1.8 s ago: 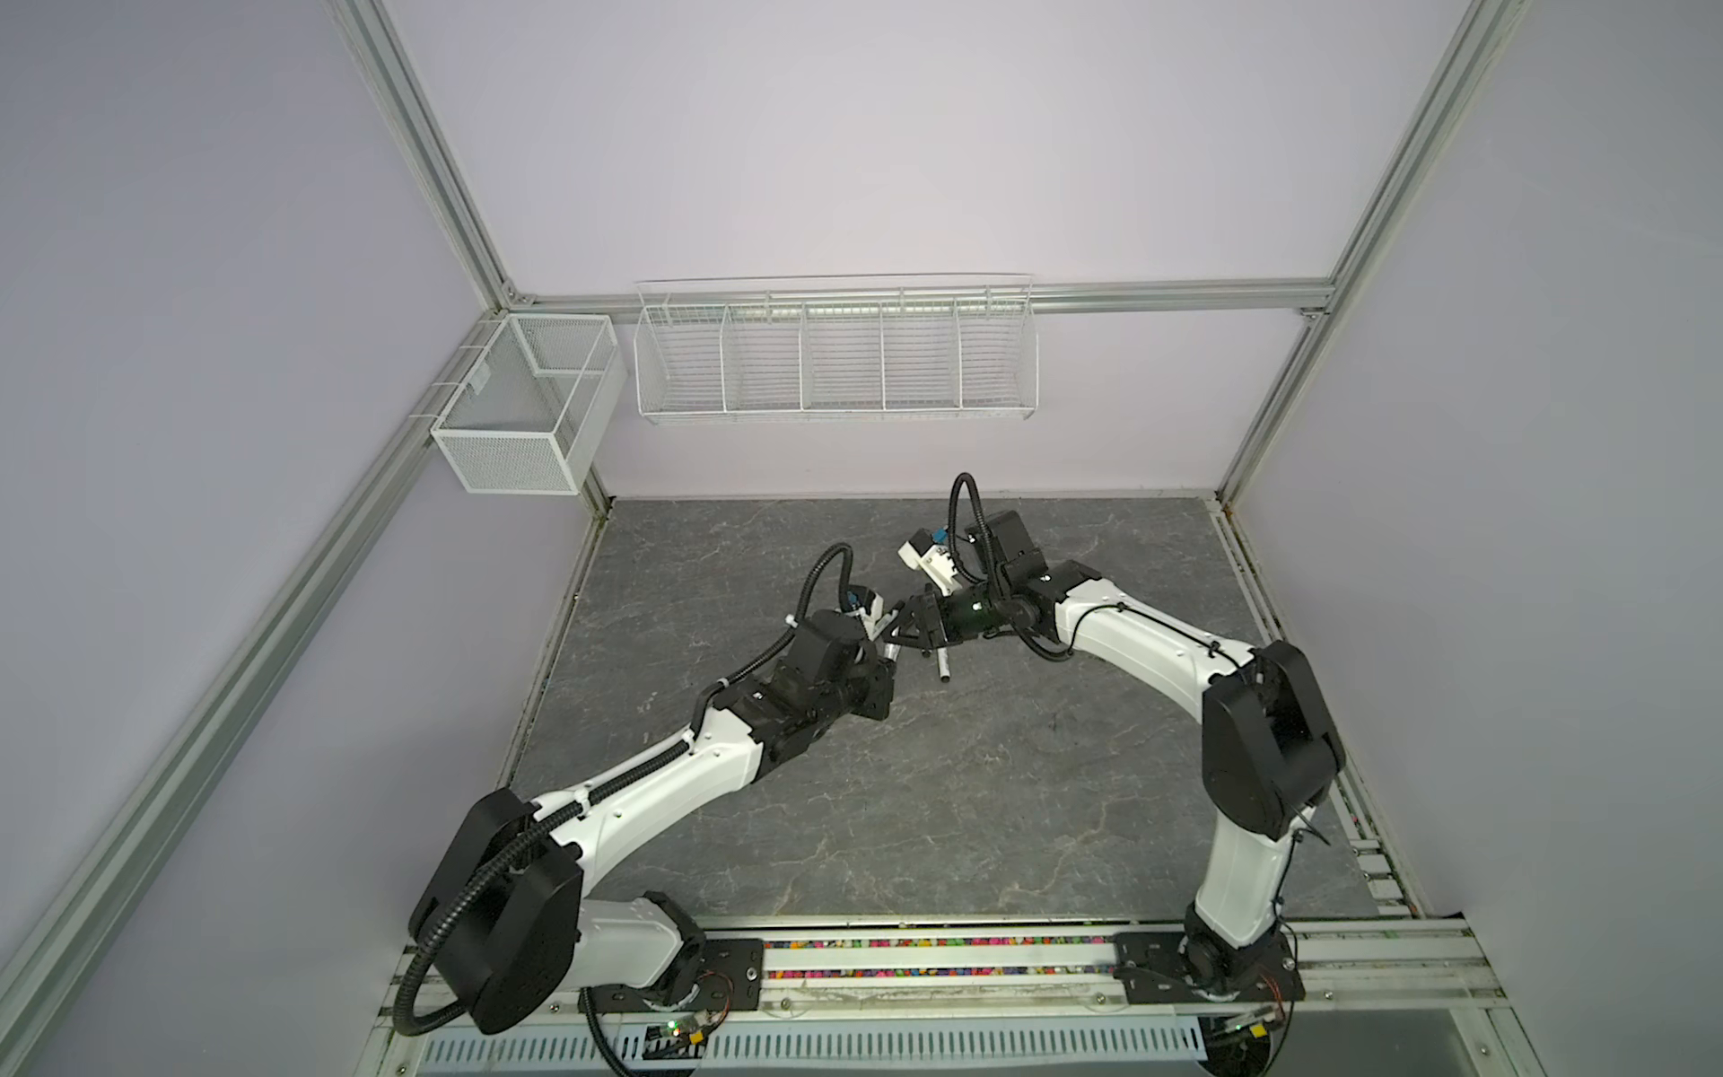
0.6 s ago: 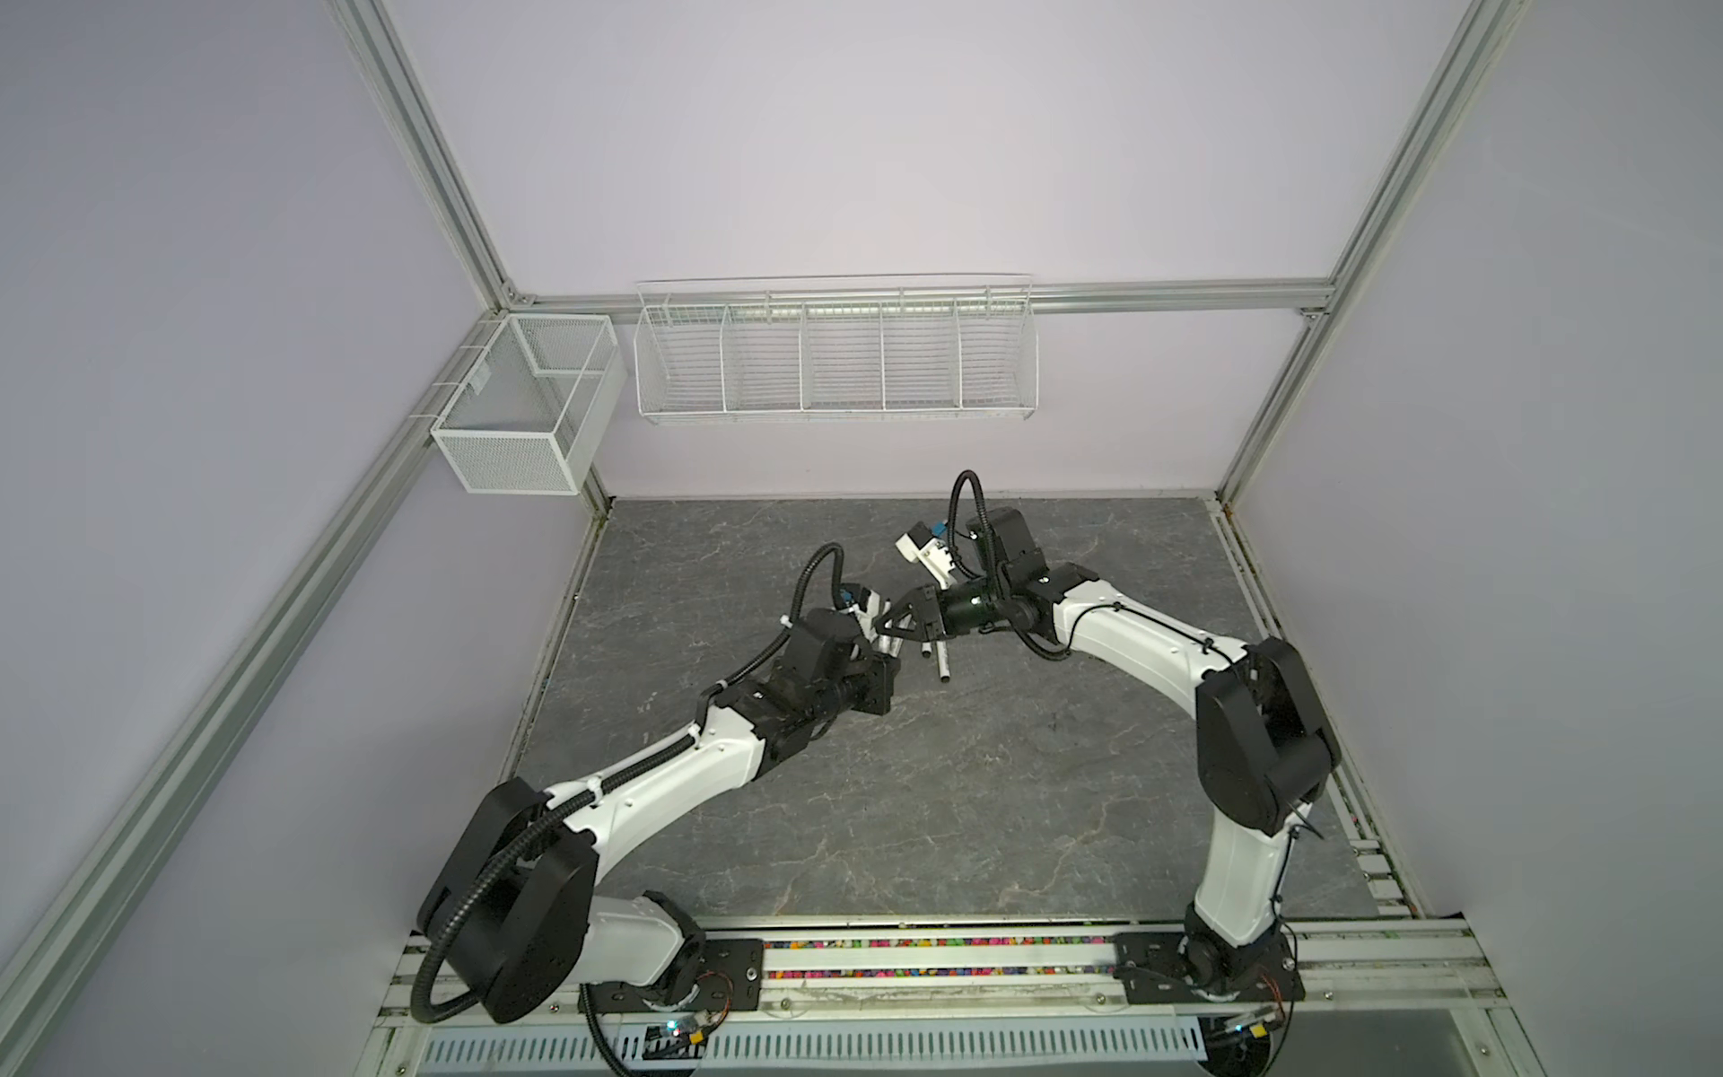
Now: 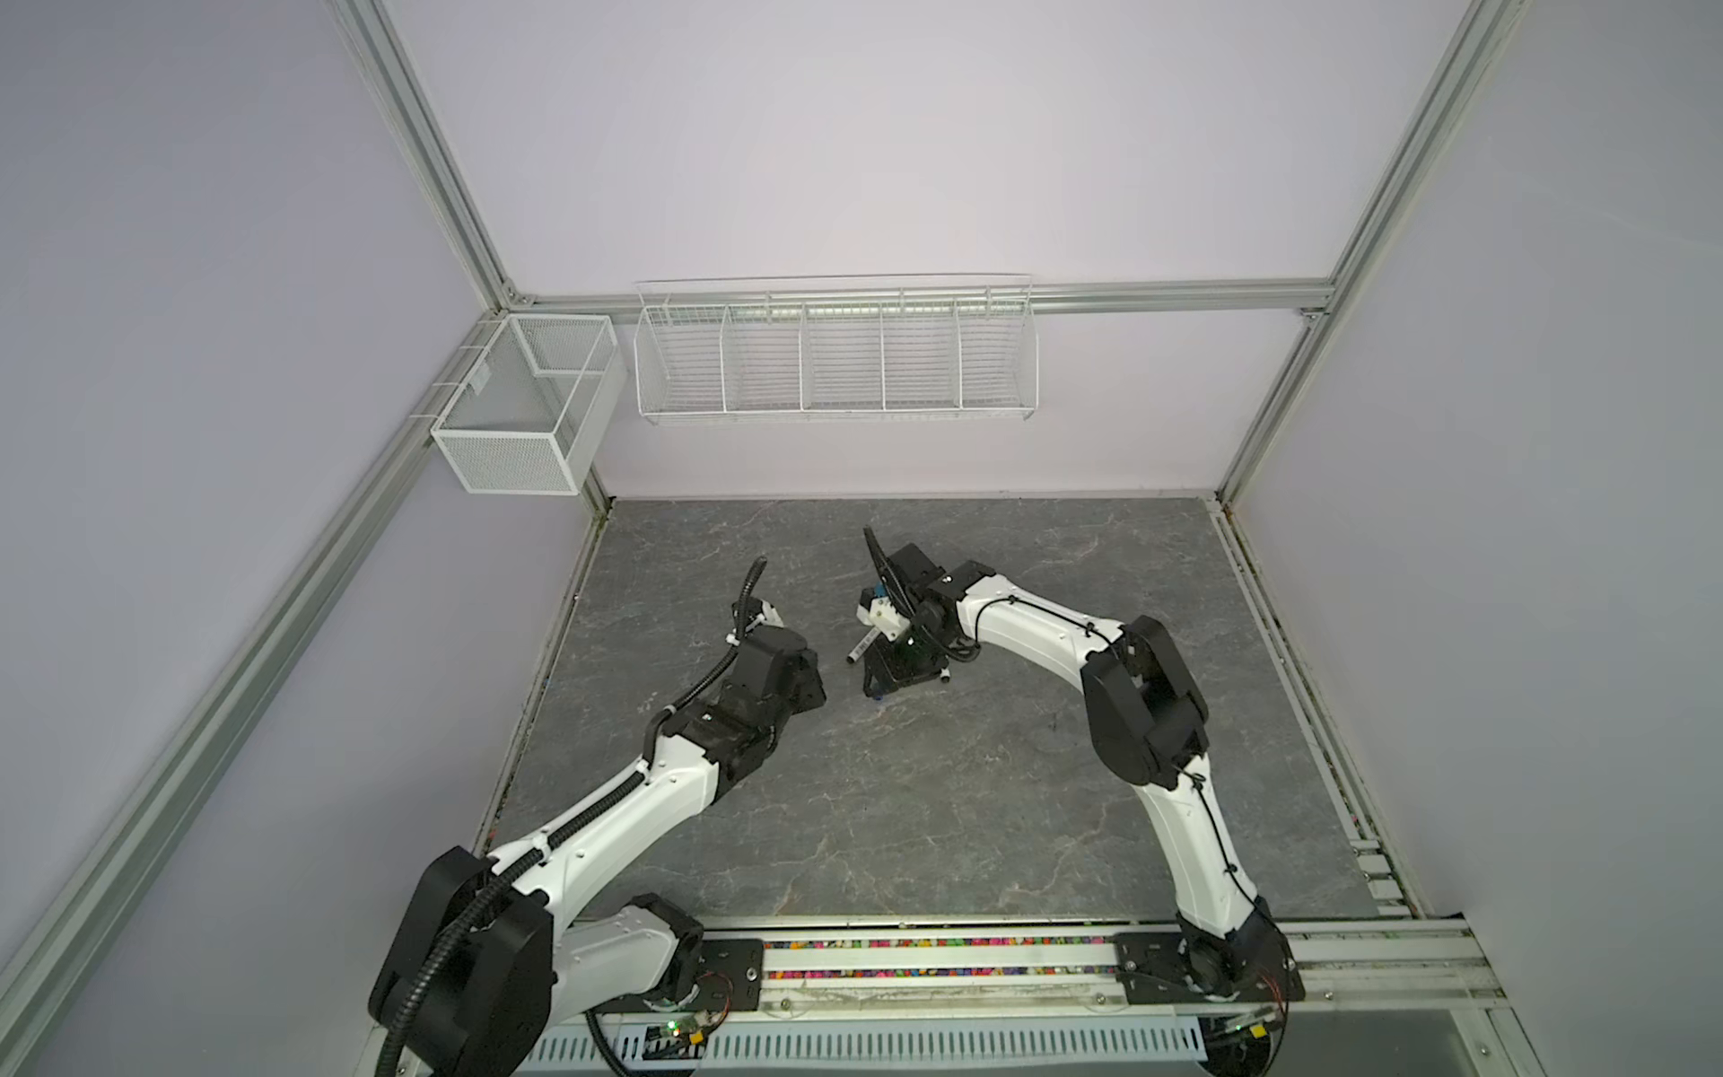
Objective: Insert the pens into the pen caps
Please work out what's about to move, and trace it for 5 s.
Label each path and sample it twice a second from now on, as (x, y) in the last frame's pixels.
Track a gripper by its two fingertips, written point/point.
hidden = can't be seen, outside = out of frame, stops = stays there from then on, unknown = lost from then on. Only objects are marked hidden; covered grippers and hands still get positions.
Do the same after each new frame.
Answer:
white pen with blue tip: (773, 627) (764, 633) (764, 634) (774, 637) (822, 647) (861, 655) (874, 658) stops
robot's left gripper: (794, 666)/(800, 664) (788, 669)/(794, 667) (788, 670)/(795, 668) (787, 676)/(794, 674) (821, 684)/(827, 683) (876, 692)/(881, 693) stops
robot's right gripper: (868, 691)/(895, 683) (875, 694)/(897, 685) (873, 697)/(893, 685) (863, 696)/(879, 683) (860, 681)/(867, 677) (868, 587)/(872, 587) (865, 603)/(869, 603) stops

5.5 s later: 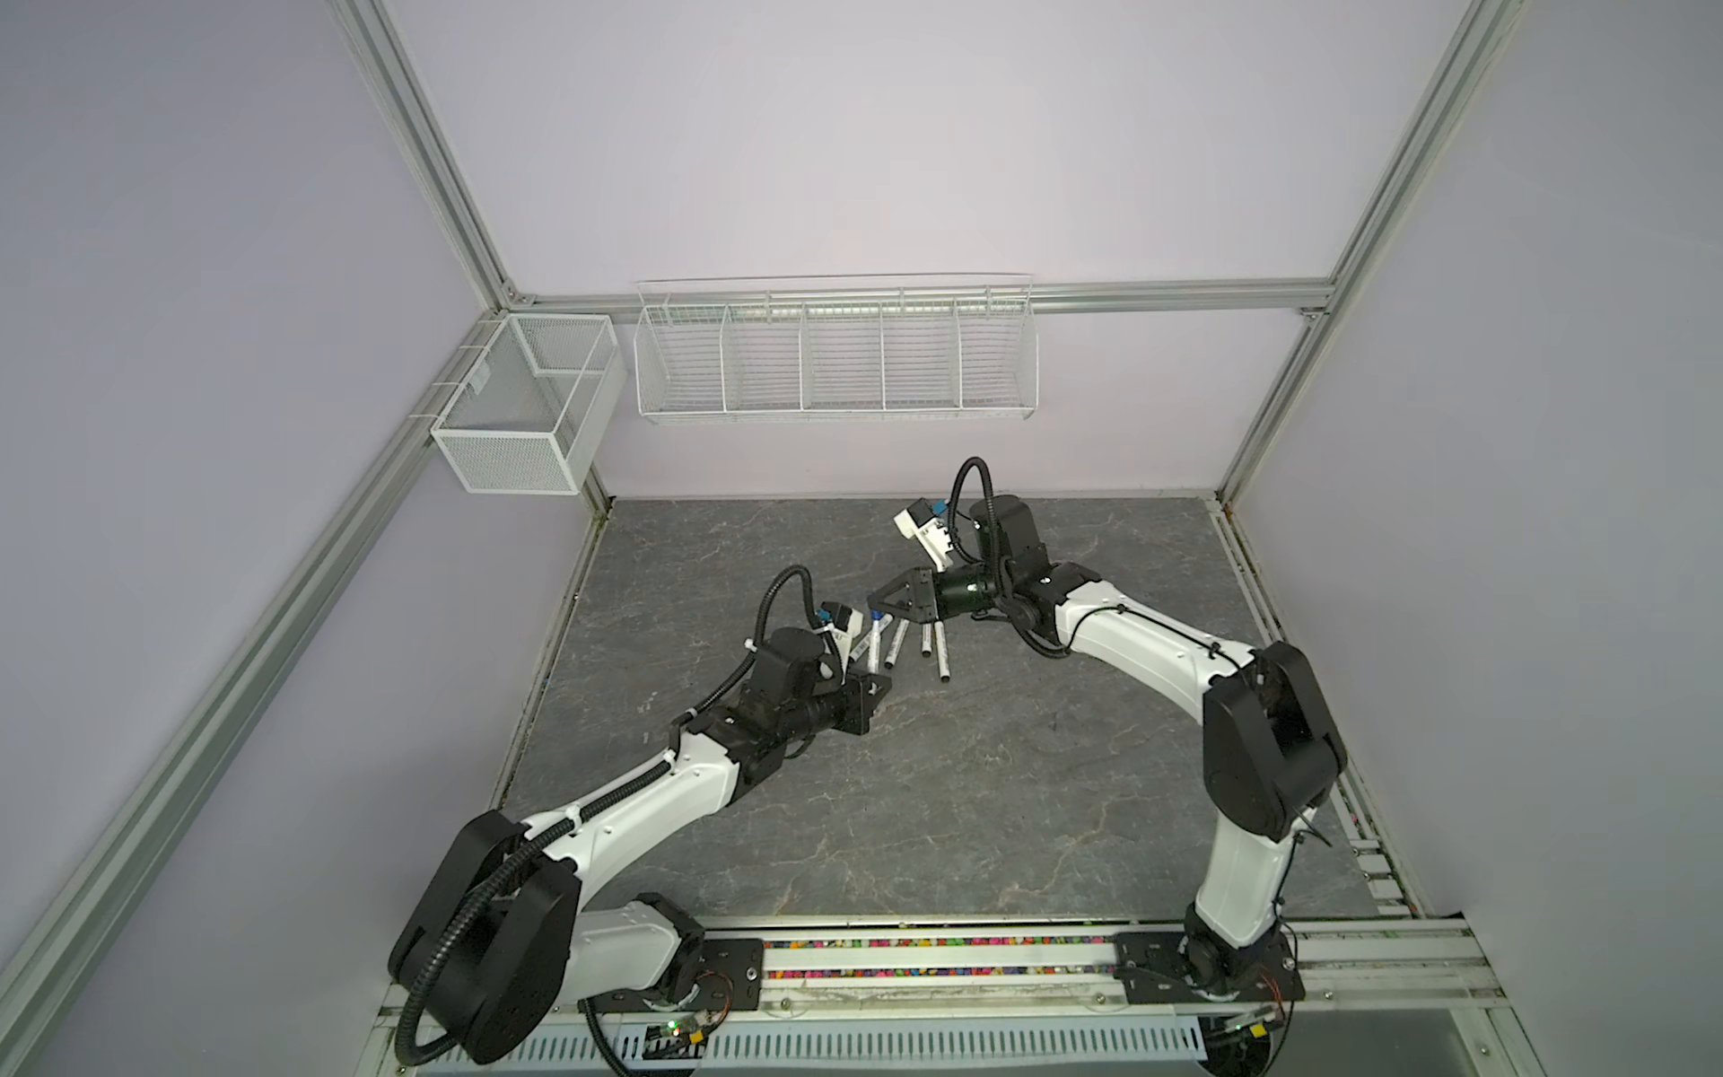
robot's left gripper: (880, 681)/(886, 682) (880, 674)/(885, 675) (878, 670)/(883, 670) (898, 650)/(903, 651) (898, 649)/(903, 650) (897, 653)/(902, 655) (902, 665)/(907, 667) (905, 666)/(911, 668) (907, 667)/(912, 669) (899, 676)/(905, 677) (896, 680)/(901, 681)
robot's right gripper: (868, 603)/(872, 603) (866, 606)/(870, 605) (865, 604)/(869, 603) (883, 592)/(887, 590) (887, 593)/(891, 591) (881, 622)/(893, 619) (902, 592)/(915, 590) (886, 600)/(895, 599) (891, 608)/(896, 606) (890, 620)/(894, 618) (888, 629)/(892, 626)

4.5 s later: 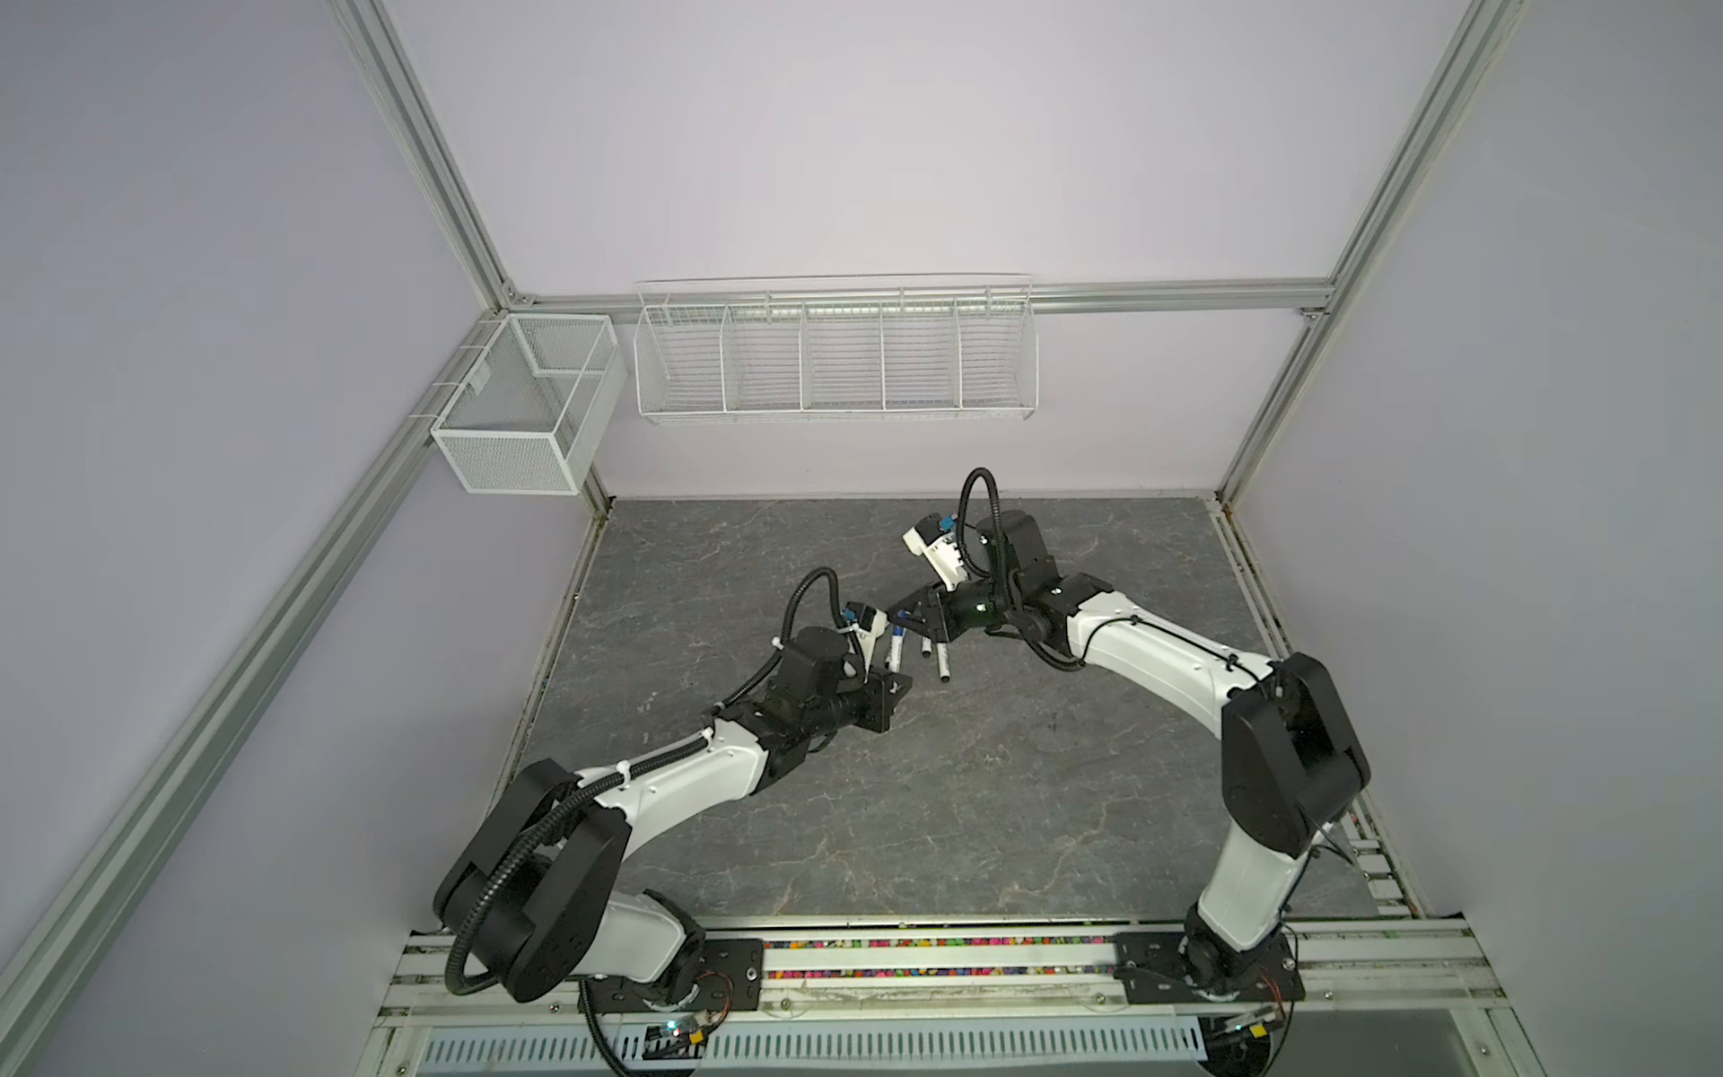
blue pen cap: (899, 627) (896, 630) (896, 630) (896, 627) (859, 605) (822, 582) (816, 579) (856, 607) (879, 617) (880, 627) hidden
white pen with blue tip: (894, 654) (891, 660) (888, 657) (888, 654) (855, 630) (822, 607) (816, 603) (851, 631) (867, 639) (867, 646) hidden
robot's left gripper: (899, 676)/(905, 677) (896, 680)/(901, 681) (889, 680)/(894, 681) (890, 675)/(894, 676) (909, 666)/(914, 667) (849, 611)/(854, 610) (828, 649)/(833, 647) (838, 655)/(864, 646) (851, 663)/(874, 656) stops
robot's right gripper: (890, 620)/(894, 618) (888, 629)/(892, 626) (884, 631)/(888, 628) (886, 627)/(890, 624) (921, 620)/(924, 619) (952, 641)/(977, 651) (958, 642)/(986, 655) (958, 641)/(986, 654) (906, 639)/(933, 642) (866, 640)/(884, 647) (849, 624)/(864, 634)

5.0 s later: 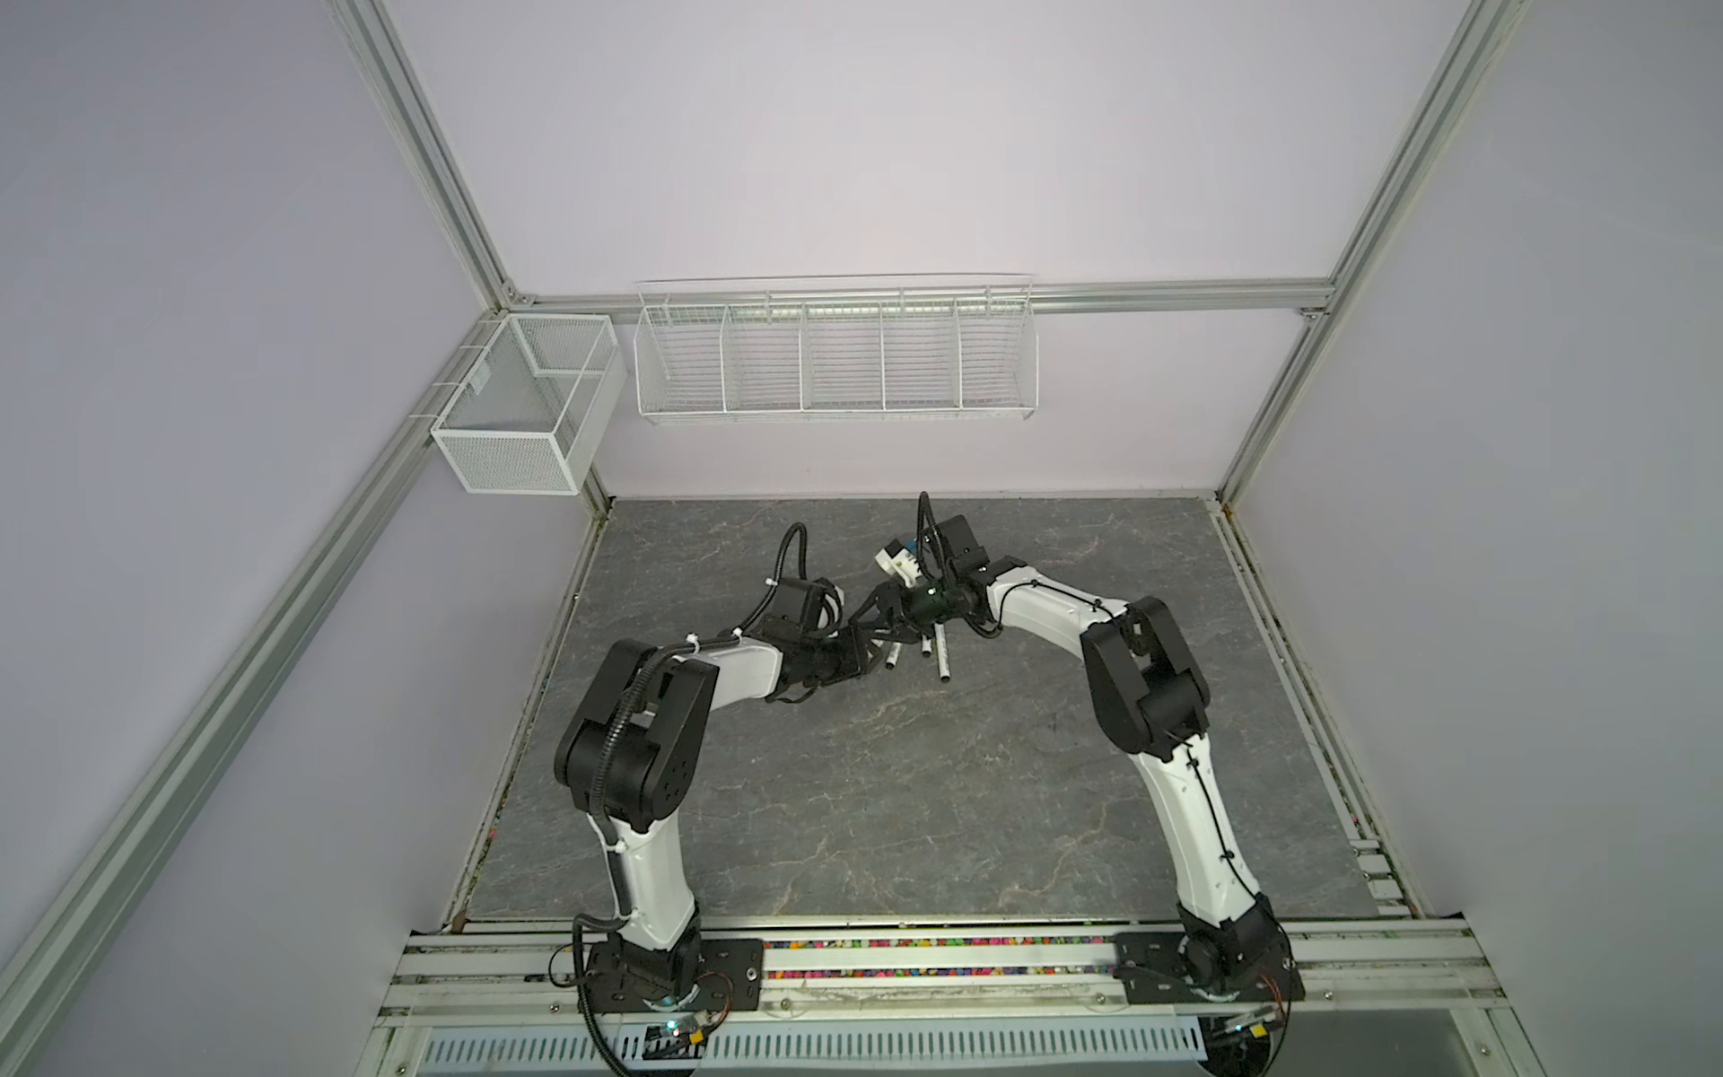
robot's left gripper: (861, 665)/(882, 659) (863, 668)/(885, 661) (825, 686)/(850, 679) (653, 631)/(690, 613) (607, 668)/(669, 635) (621, 664)/(685, 639) (632, 648)/(698, 627) (633, 643)/(699, 623) (633, 643)/(699, 623) (649, 638)/(685, 627) (634, 643)/(700, 623)
robot's right gripper: (849, 624)/(864, 634) (843, 632)/(858, 644) (871, 608)/(889, 616) (1114, 598)/(1158, 608) (1138, 619)/(1188, 627) (1133, 648)/(1194, 654) (1131, 637)/(1190, 641) stops

